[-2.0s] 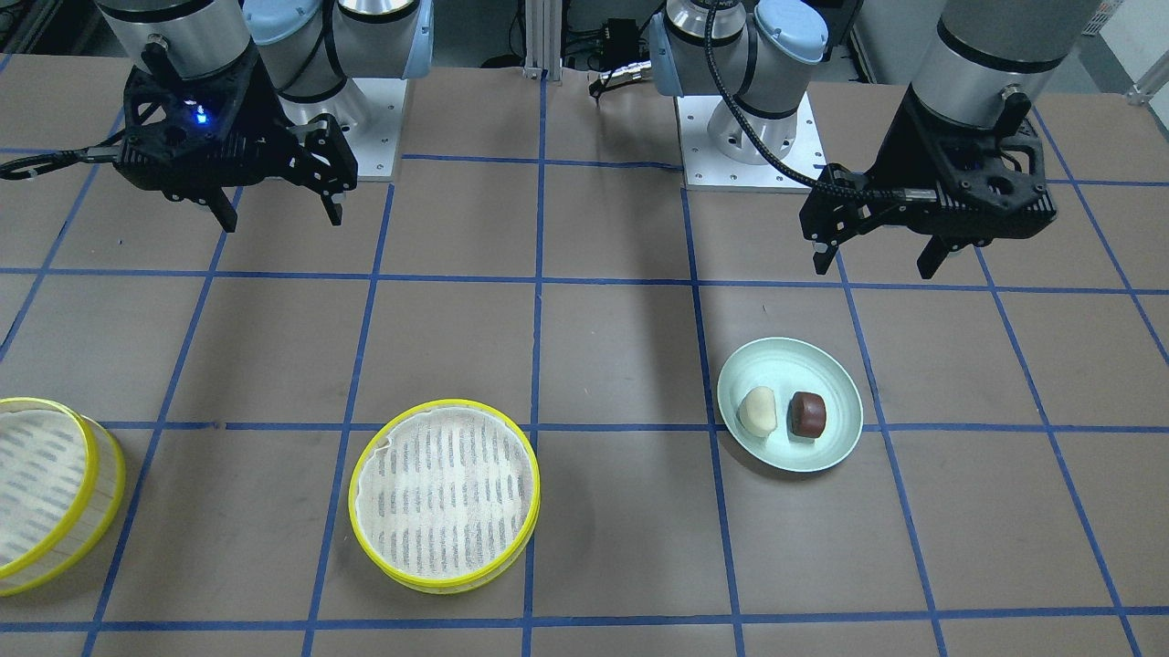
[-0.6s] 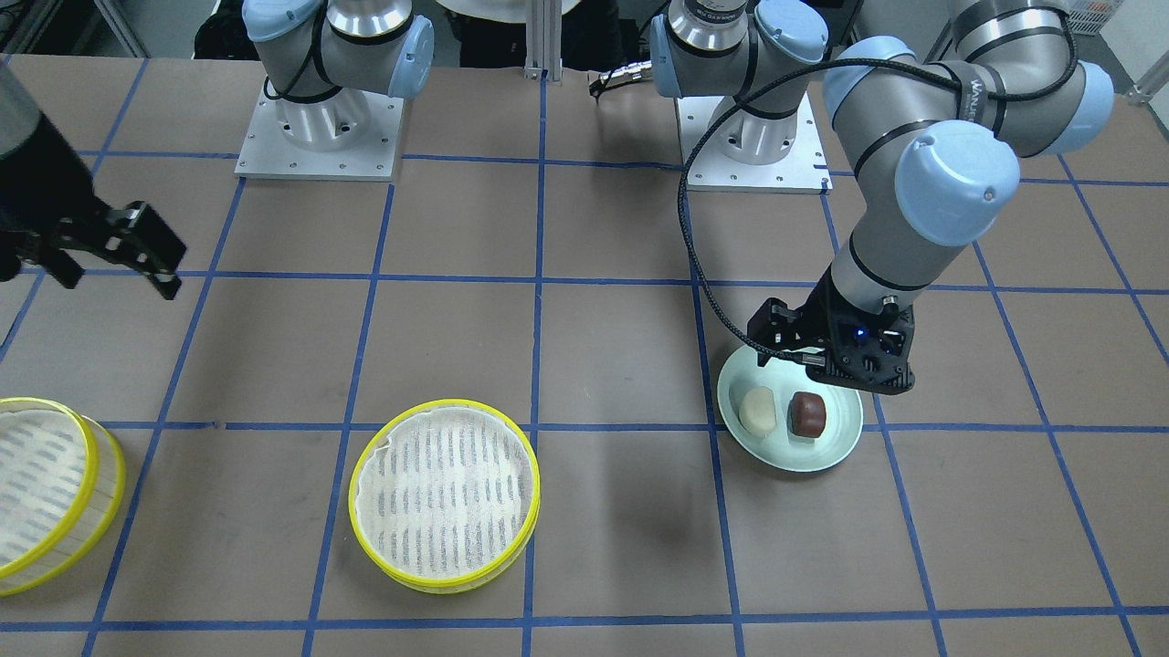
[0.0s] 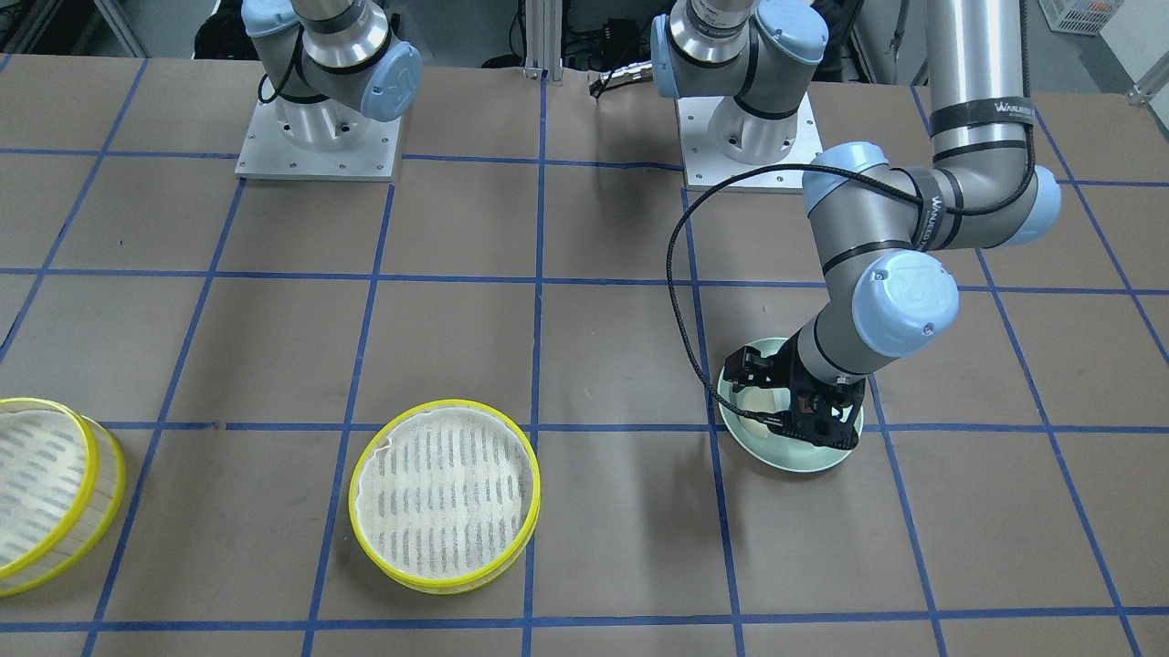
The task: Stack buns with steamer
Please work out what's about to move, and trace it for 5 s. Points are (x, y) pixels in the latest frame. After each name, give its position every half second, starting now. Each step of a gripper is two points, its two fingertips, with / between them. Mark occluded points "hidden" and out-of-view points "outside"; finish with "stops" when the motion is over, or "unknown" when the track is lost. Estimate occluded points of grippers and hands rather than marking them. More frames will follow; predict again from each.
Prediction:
white bun: (758, 411) (763, 417) (767, 424) (772, 430) (683, 446) (584, 461) (493, 466) (475, 469) (469, 474) stops
yellow-rimmed steamer tray: (16, 495) (16, 495) (16, 495) (16, 495) (16, 495) (19, 492) (29, 479) (40, 455) (94, 473) (152, 484) (215, 490)
robot's left gripper: (803, 400)/(738, 385) (783, 408)/(725, 393) (767, 413)/(745, 407) (764, 429)/(755, 428) (666, 446)/(659, 446) (535, 442)/(528, 442) (492, 454)/(484, 453) (518, 455)/(460, 453) (526, 455)/(458, 453) (636, 464)/(562, 460) (826, 441)/(747, 432)
robot's right gripper: outside outside outside outside outside outside outside outside outside (50, 473)/(42, 472) (149, 468)/(141, 467)

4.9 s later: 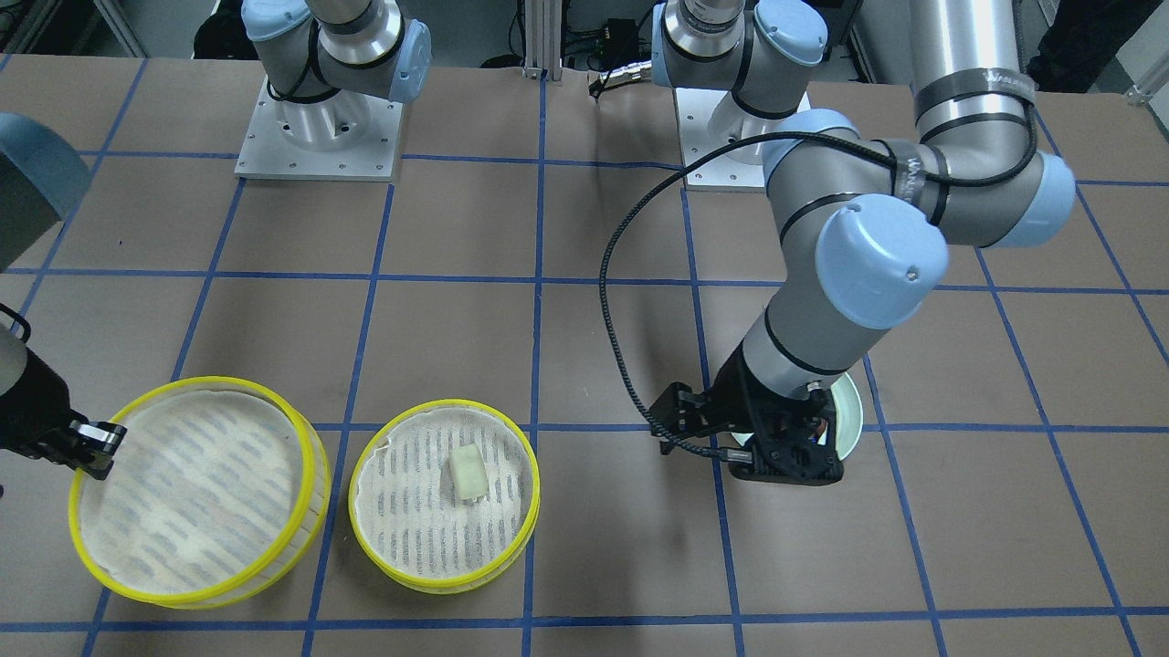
brown bun: hidden hidden hidden (808, 418) (811, 425) (819, 434) (841, 447) (828, 450) (815, 452) (731, 446) (635, 439)
yellow-rimmed steamer tray: (201, 491) (288, 486) (376, 481) (425, 479) (430, 479) stops
robot's left gripper: (797, 445)/(718, 437) (880, 433)/(808, 413) (848, 429)/(785, 408) (831, 427)/(772, 410) (815, 422)/(776, 416) (818, 433)/(805, 432) (839, 445)/(830, 445) (832, 446)/(824, 447) (811, 451)/(803, 452) (738, 453)/(731, 454) (597, 448)/(589, 450)
robot's right gripper: (133, 469)/(125, 468) (225, 462)/(218, 460) (310, 445)/(303, 442) (346, 435)/(340, 432) (349, 440)/(343, 437) (359, 439)/(353, 436) (361, 438)/(354, 435) (362, 434)/(355, 432) (361, 435)/(354, 432) (375, 443)/(320, 419) (330, 376)/(253, 350)

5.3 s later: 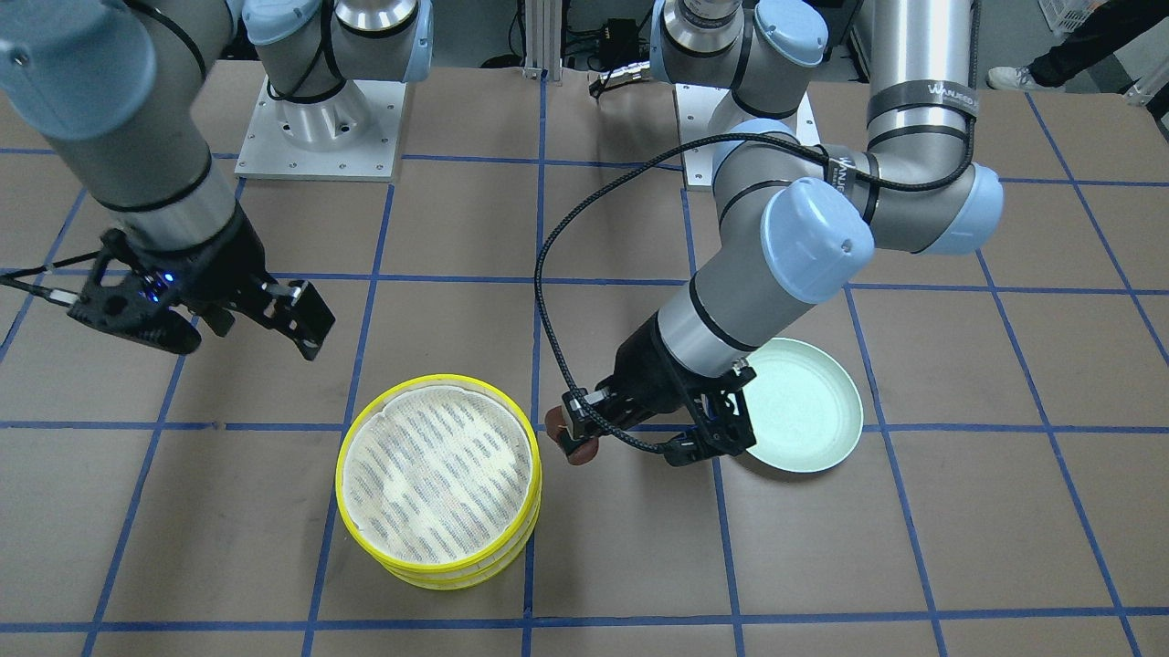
brown bun: (570, 434) (544, 449) (518, 465) (504, 473) stops
robot's left gripper: (538, 438)/(530, 439) (529, 430)/(475, 437) (543, 435)/(475, 443) (656, 451)/(583, 449) (812, 397)/(730, 388) (862, 295)/(775, 287) (874, 272)/(785, 265) (872, 266)/(783, 259) (868, 261)/(780, 255) stops
robot's right gripper: (286, 298)/(195, 285) (282, 258)/(184, 259) stops

